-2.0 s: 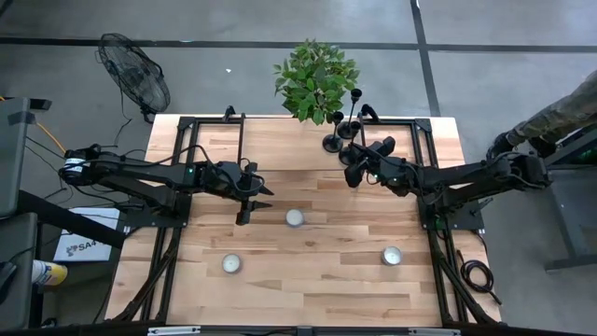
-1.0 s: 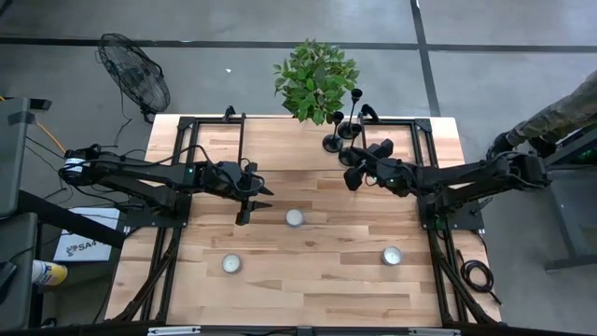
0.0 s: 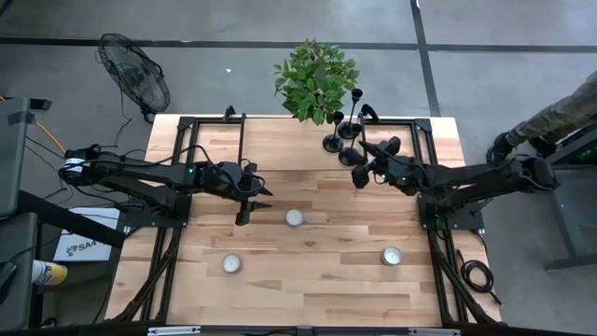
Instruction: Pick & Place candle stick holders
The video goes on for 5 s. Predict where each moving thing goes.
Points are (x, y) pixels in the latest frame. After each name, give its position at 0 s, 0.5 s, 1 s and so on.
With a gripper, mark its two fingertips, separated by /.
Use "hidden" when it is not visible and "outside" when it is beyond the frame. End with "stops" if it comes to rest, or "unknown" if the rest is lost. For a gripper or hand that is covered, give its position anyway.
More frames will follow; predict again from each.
robot's right gripper: (349, 150)/(357, 143) (355, 164)/(362, 156) (357, 201)/(360, 191) (364, 233)/(365, 224) (367, 249)/(367, 240) (367, 255)/(368, 244) (365, 257)/(366, 243) (387, 257)/(388, 241) (397, 262)/(402, 246) (398, 259)/(407, 245) (396, 250)/(407, 238)

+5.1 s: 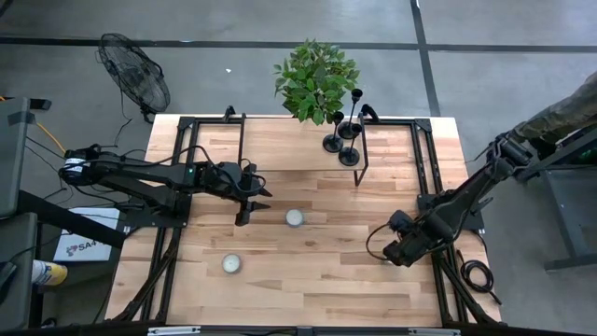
robot's right gripper: (396, 249)/(407, 237) (397, 250)/(410, 240) (399, 254)/(413, 245) (396, 256)/(411, 247) (396, 252)/(409, 243) (396, 250)/(410, 240) (396, 250)/(409, 240) (395, 251)/(408, 242) (396, 250)/(410, 242) (402, 245)/(417, 237) (404, 249)/(418, 243)

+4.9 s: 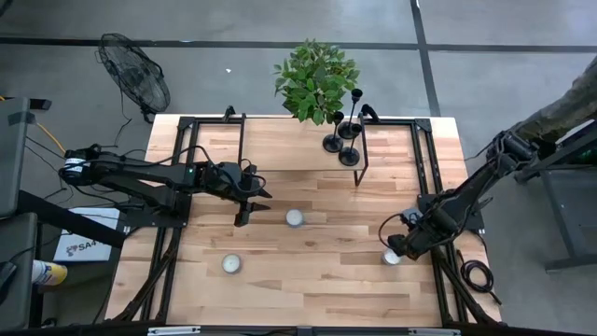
robot's right gripper: (404, 249)/(419, 243) (399, 251)/(413, 244) (398, 253)/(412, 245) (397, 253)/(410, 246) (398, 253)/(409, 247) (398, 253)/(407, 248) (399, 253)/(404, 250) stops

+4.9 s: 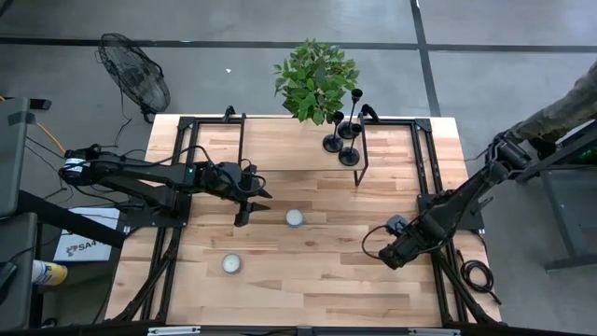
robot's left gripper: (272, 198)/(271, 208) (272, 198)/(271, 208) (277, 195)/(276, 205) (277, 195)/(276, 205) (277, 195)/(275, 206) (276, 207)/(271, 217) (289, 196)/(289, 208) (293, 188)/(295, 198) (293, 188)/(295, 199) (290, 184)/(293, 195) (288, 195)/(288, 206)
robot's right gripper: (401, 251)/(401, 251) (395, 246)/(395, 246) (388, 241)/(388, 241) (375, 231)/(375, 231) (353, 227)/(353, 227) (337, 220)/(337, 220) (326, 201)/(326, 201) (319, 189)/(319, 189) (314, 185)/(314, 185) (310, 183)/(310, 183) (309, 189)/(309, 189)

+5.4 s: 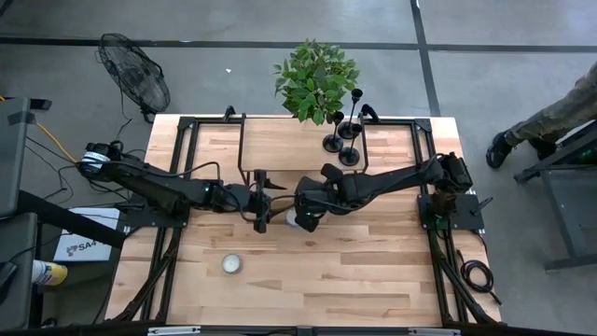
robot's right gripper: (309, 193)/(309, 193) (299, 192)/(299, 192) (295, 193)/(295, 193) (291, 193)/(291, 193) (290, 193)/(290, 193) stops

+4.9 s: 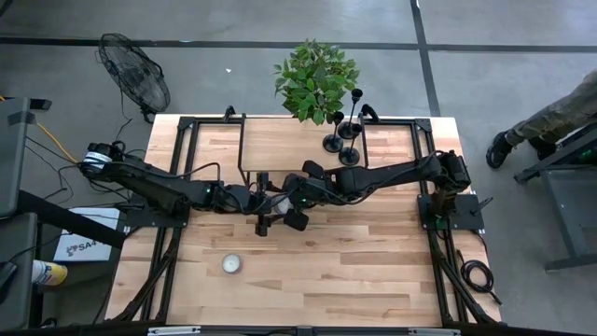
white candle in glass holder: (285, 204) (284, 203) (280, 189) (277, 175) (273, 158) (270, 139) (274, 132) (275, 130) (280, 130) (284, 129) (284, 126)
robot's left gripper: (290, 192)/(290, 212) (290, 192)/(290, 212) (288, 184)/(290, 204) (280, 163)/(290, 181) (274, 147)/(287, 162) (268, 128)/(283, 140) (278, 121)/(286, 137) (279, 120)/(284, 135) (287, 121)/(293, 136) (285, 117)/(293, 131) (282, 118)/(295, 130)
robot's right gripper: (288, 196)/(288, 196) (288, 197)/(290, 192) (302, 190)/(307, 182) (312, 191)/(318, 183) stops

